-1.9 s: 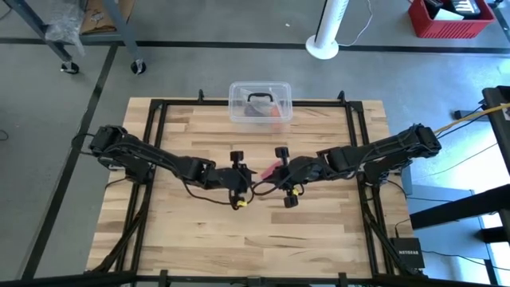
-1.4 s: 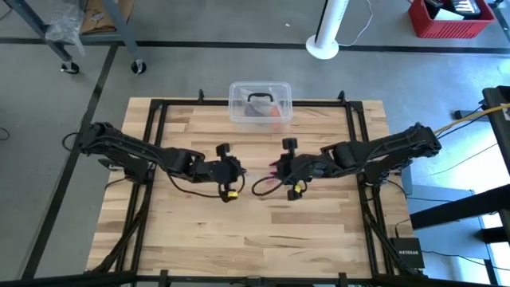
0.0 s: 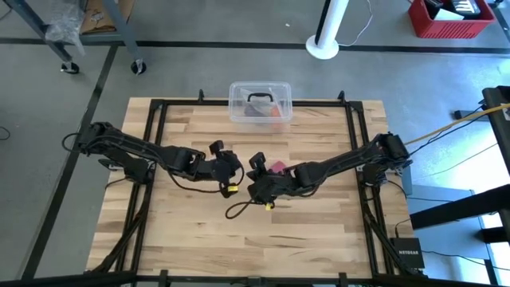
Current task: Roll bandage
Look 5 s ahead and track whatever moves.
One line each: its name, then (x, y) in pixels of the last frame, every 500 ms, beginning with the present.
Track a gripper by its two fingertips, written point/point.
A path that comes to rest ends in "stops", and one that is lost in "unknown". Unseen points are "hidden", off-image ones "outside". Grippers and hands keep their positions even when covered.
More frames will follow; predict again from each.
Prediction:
robot's right gripper: (247, 174)/(247, 173) (241, 183)/(241, 183) (247, 187)/(247, 186) (249, 188)/(247, 182) (255, 189)/(252, 179) (258, 199)/(254, 191) (250, 199)/(247, 187) (248, 205)/(245, 192) (279, 188)/(277, 177) (285, 179)/(283, 166) (280, 173)/(278, 160)

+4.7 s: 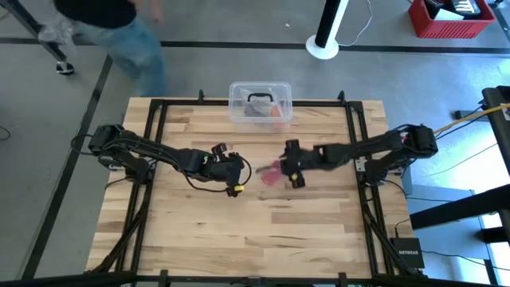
pink bandage: (273, 173) (273, 173) (273, 173) (274, 177) (275, 177) (274, 177) (273, 178) (279, 175) (270, 176) (264, 167) (262, 169)
clear plastic bag: (265, 174) (265, 174) (265, 174) (266, 175) (267, 175) (266, 175) (265, 175) (263, 174) (258, 172) (255, 165) (253, 162)
robot's left gripper: (240, 167)/(240, 167) (240, 167)/(240, 167) (240, 167)/(240, 168) (240, 167)/(240, 168) (240, 168)/(240, 168) (240, 168)/(240, 168) (240, 168)/(240, 168) (240, 164)/(240, 164) (245, 161)/(245, 161) (246, 160)/(246, 160) (250, 160)/(250, 160)
robot's right gripper: (282, 172)/(280, 158) (279, 177)/(276, 164) (279, 180)/(277, 168) (282, 178)/(280, 166) (282, 183)/(279, 170) (281, 184)/(278, 172) (278, 181)/(277, 172) (295, 174)/(295, 171) (278, 176)/(278, 172) (276, 168)/(276, 164) (273, 171)/(273, 168)

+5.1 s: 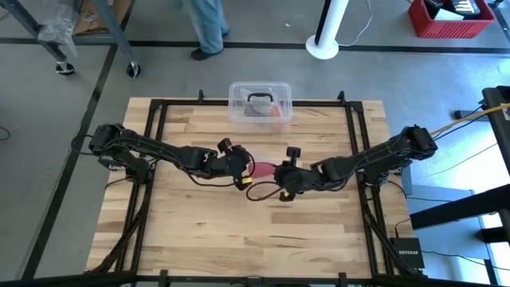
pink bandage: (261, 170) (262, 160) (261, 161) (260, 163) (260, 172) (256, 184) (256, 189) (257, 189) (256, 191) (258, 191) (257, 187)
clear plastic bag: (253, 161) (247, 145) (248, 150) (250, 156) (256, 169) (256, 182) (257, 187) stops
robot's left gripper: (250, 160)/(250, 160) (255, 164)/(255, 164) (265, 165)/(265, 166) (266, 170)/(266, 170) (260, 167)/(260, 167) (252, 189)/(252, 189) (254, 180)/(254, 180) stops
robot's right gripper: (272, 170)/(273, 166) (272, 161)/(273, 158) (262, 161)/(264, 157) (260, 166)/(264, 157) (266, 177)/(269, 164) (284, 192)/(282, 178) (271, 194)/(270, 180) (269, 186)/(269, 178) (273, 191)/(273, 191) stops

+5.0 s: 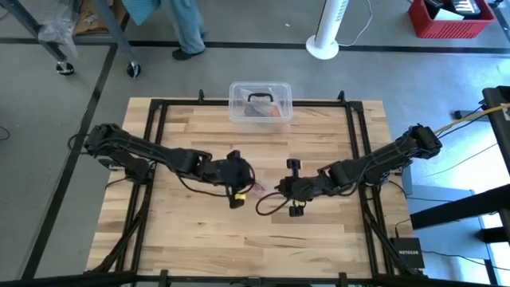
pink bandage: (257, 187) (261, 190) (264, 190) (266, 190) (267, 190) (267, 190) (267, 191) (269, 192) hidden hidden hidden
robot's left gripper: (254, 184)/(254, 184) (254, 185)/(254, 186) (246, 182)/(246, 191) (233, 184)/(234, 191) (238, 182)/(239, 189) (238, 184)/(238, 186) (239, 186)/(239, 186) (240, 187)/(240, 187) stops
robot's right gripper: (275, 189)/(275, 189) (275, 188)/(275, 188) (275, 188)/(275, 188) (275, 188)/(275, 188) (275, 188)/(275, 187) (275, 188)/(275, 187) (277, 190)/(277, 189) (268, 189)/(267, 180) (245, 190)/(244, 181) stops

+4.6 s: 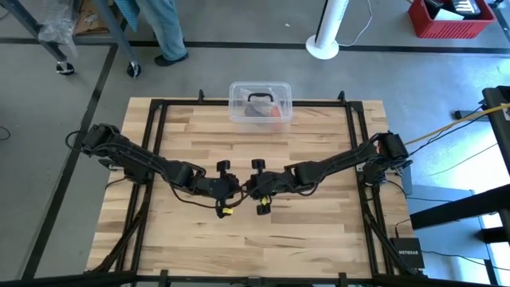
robot's right gripper: (242, 190)/(242, 185) (247, 186)/(247, 183) (248, 188)/(248, 185) (244, 192)/(243, 183) (244, 188)/(244, 187) (249, 187)/(249, 186) (255, 187)/(254, 185) stops

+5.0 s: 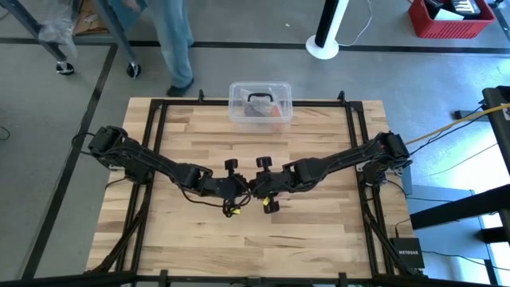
pink bandage: (274, 191) (275, 191) hidden hidden hidden hidden hidden hidden (288, 182) (289, 183) (273, 187)
clear plastic bag: (269, 191) (270, 191) (269, 187) (273, 184) (276, 182) (279, 180) (279, 180) (280, 181) (281, 180) (281, 180) (268, 185)
robot's left gripper: (251, 186)/(251, 186) (251, 186)/(251, 186) (251, 186)/(251, 186) (246, 186)/(246, 186) (256, 181)/(256, 183) (266, 168)/(267, 178) (272, 174)/(272, 184) (273, 175)/(273, 179) (268, 179)/(268, 179) (264, 177)/(264, 177) (252, 172)/(252, 172)
robot's right gripper: (253, 188)/(252, 183) (252, 185)/(252, 184) (263, 183)/(263, 182) (285, 178)/(285, 176) (282, 178)/(282, 176) (280, 177)/(280, 175) (279, 178)/(278, 176) (278, 178)/(278, 176) (285, 177)/(285, 175) (288, 178)/(288, 176) (269, 178)/(269, 177)

